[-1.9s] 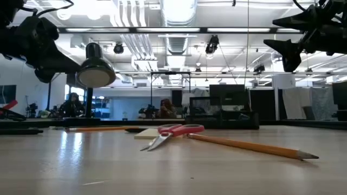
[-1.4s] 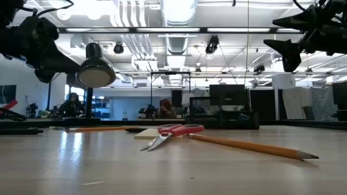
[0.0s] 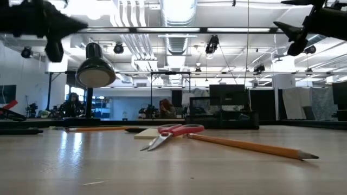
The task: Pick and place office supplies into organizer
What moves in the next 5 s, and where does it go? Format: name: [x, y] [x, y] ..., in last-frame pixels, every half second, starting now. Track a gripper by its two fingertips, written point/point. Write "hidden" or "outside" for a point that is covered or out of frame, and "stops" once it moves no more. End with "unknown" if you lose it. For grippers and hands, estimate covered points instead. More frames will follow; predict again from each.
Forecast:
red-handled scissors: [172, 134] [172, 134] [172, 134] [172, 134] [172, 134] [172, 134] [172, 134] [172, 134] [173, 134] [175, 125] [178, 103]
black pen: [149, 130] [149, 130] [149, 130] [149, 130] [149, 130] [149, 130] [149, 130] [149, 130] [149, 130] [155, 130] [167, 130]
robot's left gripper: [90, 25]/[90, 25] outside outside outside outside [82, 7]/[82, 7] [83, 8]/[83, 8] [86, 13]/[86, 13] stops
robot's right gripper: [281, 3]/[274, 21] [278, 7]/[272, 25] outside [231, 41]/[241, 52] [199, 90]/[215, 96] [185, 98]/[175, 94] [192, 118]/[180, 114] [186, 116]/[173, 114] [189, 129]/[175, 125] [185, 134]/[175, 130] [185, 132]/[182, 131]

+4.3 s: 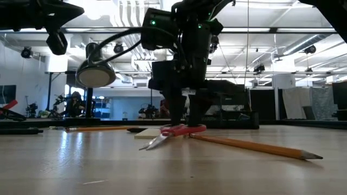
red-handled scissors: [173, 134] [176, 112] [179, 90] [199, 62] [215, 64] [214, 76] [205, 83] [218, 96] [230, 123] stops
black pen: [151, 130] [162, 130] [174, 130] stops
robot's right gripper: [189, 131]/[175, 127] [183, 135]/[179, 133] [191, 101]/[190, 100] [210, 53]/[209, 51] [228, 52]/[227, 51] [224, 65]/[222, 64] [217, 69]/[215, 67] [215, 73]/[207, 66] [215, 37]/[216, 26] [249, 77]/[260, 77] [246, 101]/[242, 98]

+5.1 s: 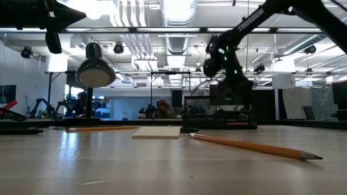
red-handled scissors: [230, 123] [230, 123] [230, 123] [230, 123] [230, 123] [229, 118] [223, 96] [218, 75] [219, 70] [218, 73] [209, 85]
robot's left gripper: [88, 17]/[88, 17] [89, 19]/[89, 19] [89, 25]/[89, 25] [89, 25]/[89, 25] [89, 25]/[89, 25] [89, 24]/[89, 24] [88, 22]/[88, 22] [86, 19]/[86, 19] stops
robot's right gripper: [248, 106]/[245, 104] [251, 115]/[248, 115] [245, 124]/[241, 122] [246, 128]/[242, 127] [246, 132]/[245, 131] [243, 125]/[242, 125] [230, 94]/[230, 94] [230, 58]/[229, 58] [228, 49]/[228, 49] [226, 63]/[225, 62] [214, 76]/[213, 76]

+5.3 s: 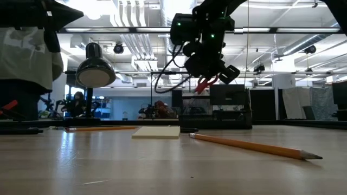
red-handled scissors: [200, 89] [206, 95] stops
orange pencil: [256, 147] [256, 147] [256, 147] [256, 147] [256, 147] [256, 147] [256, 147] [256, 147] [254, 146] [250, 142] [246, 139]
robot's left gripper: [86, 15]/[86, 15] [86, 15]/[86, 15] [86, 15]/[86, 15] [89, 44]/[89, 44] [80, 45]/[80, 45] [99, 15]/[99, 15] [164, 35]/[164, 35] [161, 49]/[161, 49] stops
robot's right gripper: [207, 79]/[206, 78] [208, 79]/[202, 73] [212, 58]/[212, 63] [232, 78]/[239, 82] [256, 95]/[275, 99] [340, 113]/[342, 113] [332, 110]/[333, 110] [312, 138]/[313, 139] [313, 125]/[314, 125] [305, 136]/[305, 137] [306, 150]/[306, 150]

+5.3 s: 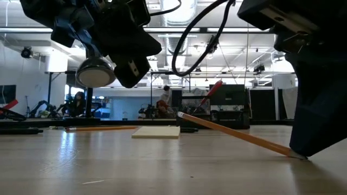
orange pencil: [243, 136] [243, 136] [242, 136] [243, 140] [245, 149] [245, 149] [257, 141] [311, 135] [315, 133] [293, 134] [271, 135]
robot's left gripper: [160, 48]/[160, 48] [156, 82]/[156, 82] [170, 108]/[166, 107] [177, 110]/[171, 111] [190, 111]/[184, 112] [182, 117]/[174, 117] [181, 118]/[172, 119] [186, 112]/[179, 110] [198, 91]/[196, 80] [196, 88]/[193, 74] [198, 87]/[197, 74]
robot's right gripper: [299, 152]/[299, 152] [299, 152]/[299, 152] [299, 153]/[300, 154] [304, 158]/[305, 158] [311, 163]/[311, 163] [315, 112]/[316, 112] [295, 162]/[296, 163] outside outside outside [330, 127]/[330, 127]

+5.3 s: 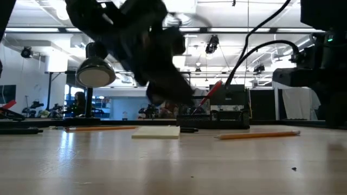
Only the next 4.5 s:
orange pencil: [258, 135] [251, 134] [245, 134] [242, 133] stops
robot's left gripper: [194, 107]/[193, 98] [208, 97]/[209, 93] [208, 114]/[208, 114] [210, 95]/[210, 95] [214, 96]/[214, 96] [207, 111]/[207, 111] [211, 114]/[211, 114] [205, 126]/[205, 126] [210, 127]/[210, 127] [210, 128]/[210, 128]
robot's right gripper: [333, 130]/[334, 130] [310, 110]/[311, 110] [304, 96]/[304, 96] [312, 100]/[313, 100] [316, 105]/[316, 105] [305, 100]/[305, 100] [308, 104]/[308, 104] stops

